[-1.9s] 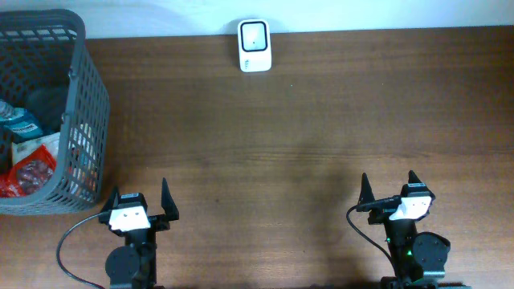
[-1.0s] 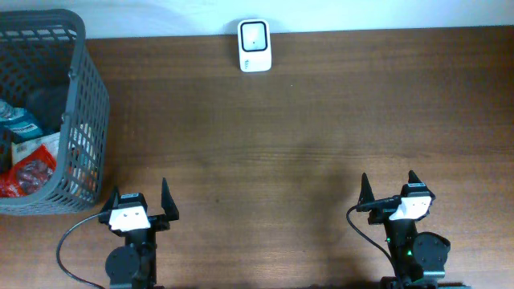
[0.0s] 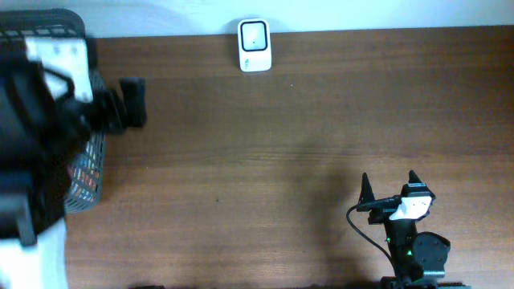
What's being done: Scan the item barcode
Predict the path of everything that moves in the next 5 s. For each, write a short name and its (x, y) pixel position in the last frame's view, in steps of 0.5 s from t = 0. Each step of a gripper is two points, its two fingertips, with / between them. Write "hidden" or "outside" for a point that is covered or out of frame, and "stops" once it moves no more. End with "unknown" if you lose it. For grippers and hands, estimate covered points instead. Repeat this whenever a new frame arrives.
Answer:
blue mouthwash bottle: hidden hidden (19, 121) (19, 121) hidden (13, 100) (129, 104) (254, 110) (317, 104) (326, 99) (326, 99)
robot's left gripper: (80, 78)/(139, 77) outside outside/(17, 93) (21, 131)/(29, 112) (13, 125)/(18, 113) outside/(6, 99) (71, 4)/outside (279, 90)/(292, 91) (319, 85)/(331, 88) (306, 87)/(342, 95) (134, 4)/outside

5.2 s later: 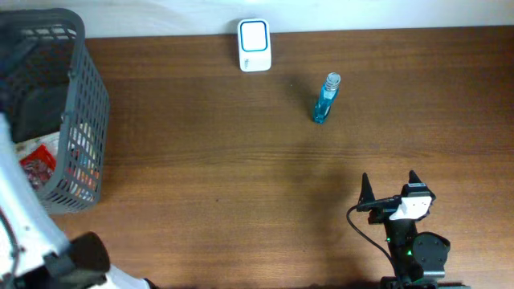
red snack bag: (28, 174) (28, 174) (28, 174) (29, 157) (90, 141) (191, 133) (252, 129) stops
pale yellow and white pouch: (42, 160) (42, 160) (42, 160) (42, 160) (42, 160) (42, 160) (42, 160) (42, 160) (42, 160) (42, 160) (37, 143)
robot's left gripper: outside/(12, 40) (28, 153)/(46, 118) (22, 180)/(31, 149) (37, 173)/(37, 172) outside (199, 68)/(199, 68) (234, 117)/(267, 114) (40, 53)/(84, 22) outside/(13, 97) (45, 158)/(61, 125) (51, 148)/(51, 148)

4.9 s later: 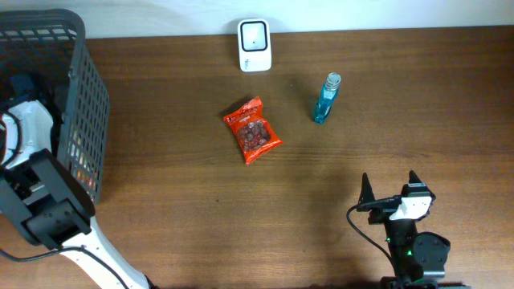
red snack bag: (253, 131) (253, 131) (253, 131) (255, 131) (272, 126) stops
pale yellow and white pouch: (42, 160) (16, 75) (217, 124) (231, 144) (240, 143) stops
small orange pack: (80, 181) (80, 181) (80, 181) (80, 181) (80, 181) (80, 181) (80, 181) (80, 181) (82, 177) (83, 170) (83, 170)
black and red packet: hidden hidden hidden hidden hidden hidden hidden hidden hidden (45, 161) (44, 149)
robot's left gripper: (54, 153)/(55, 151) outside (212, 100)/(212, 100) (230, 137)/(232, 136) (225, 115)/(262, 112) outside/(10, 32) (14, 163)/(42, 140) (59, 195)/(81, 178) (57, 180)/(63, 176) (32, 148)/(32, 148) (10, 134)/(28, 118)

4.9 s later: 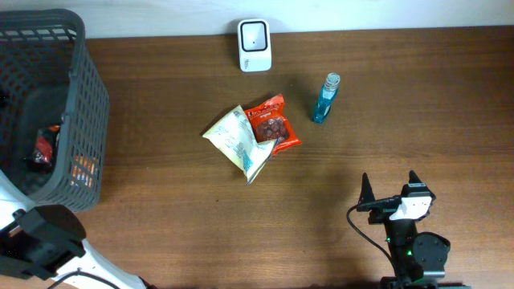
small orange pack: (83, 170) (83, 170) (83, 168) (118, 147) (162, 122) (206, 96) (214, 105) (212, 114) stops
robot's left gripper: outside/(8, 104) (59, 176)/(75, 162) (75, 183)/(92, 171) (80, 175)/(80, 175) outside (188, 77)/(188, 77) (206, 102)/(206, 102) (189, 111)/(225, 111) (29, 5)/outside outside/(9, 93) (23, 135)/(63, 123)

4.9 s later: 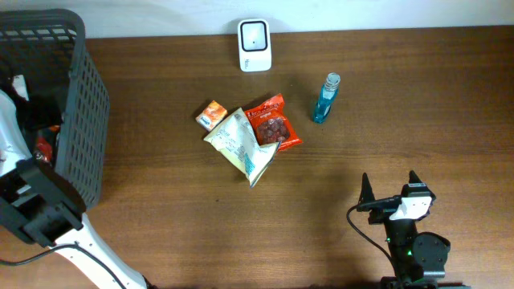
pale yellow and white pouch: (242, 146) (242, 146) (242, 146) (242, 146) (242, 146) (242, 146) (242, 146) (242, 146) (242, 148) (242, 150) (228, 152)
black and red packet: (44, 149) (44, 149) (44, 149) (45, 146) (32, 96) (60, 63) (157, 91) (254, 119) (286, 121) (302, 116) (305, 116)
robot's left gripper: (19, 136)/(59, 123) (37, 143)/(75, 134) (57, 149)/(70, 145) (57, 146)/(67, 143) (32, 96)/(32, 95) (89, 14)/(90, 14) (240, 76)/(240, 76) (284, 97)/(285, 97) (280, 112)/(311, 107) (264, 131)/(275, 131) (220, 119)/(252, 119)

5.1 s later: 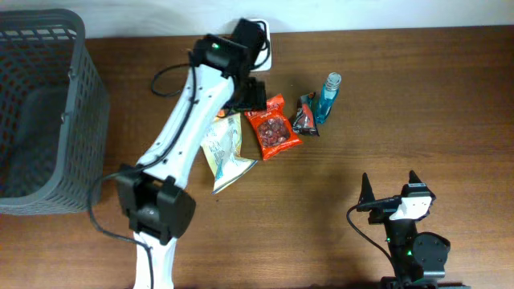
blue mouthwash bottle: (328, 99) (328, 99) (328, 99) (328, 99) (328, 99) (328, 99) (327, 99) (324, 102) (333, 107) stops
robot's left gripper: (213, 109)/(254, 106) (168, 98)/(210, 88) stops
robot's right gripper: (367, 175)/(409, 172) (347, 182)/(383, 165) (351, 175)/(383, 152) (327, 110)/(353, 115) (316, 67)/(355, 76) (319, 71)/(346, 77) (324, 78)/(340, 80) (328, 78)/(336, 77) (332, 92)/(342, 84) (329, 58)/(365, 58) (334, 74)/(368, 98)

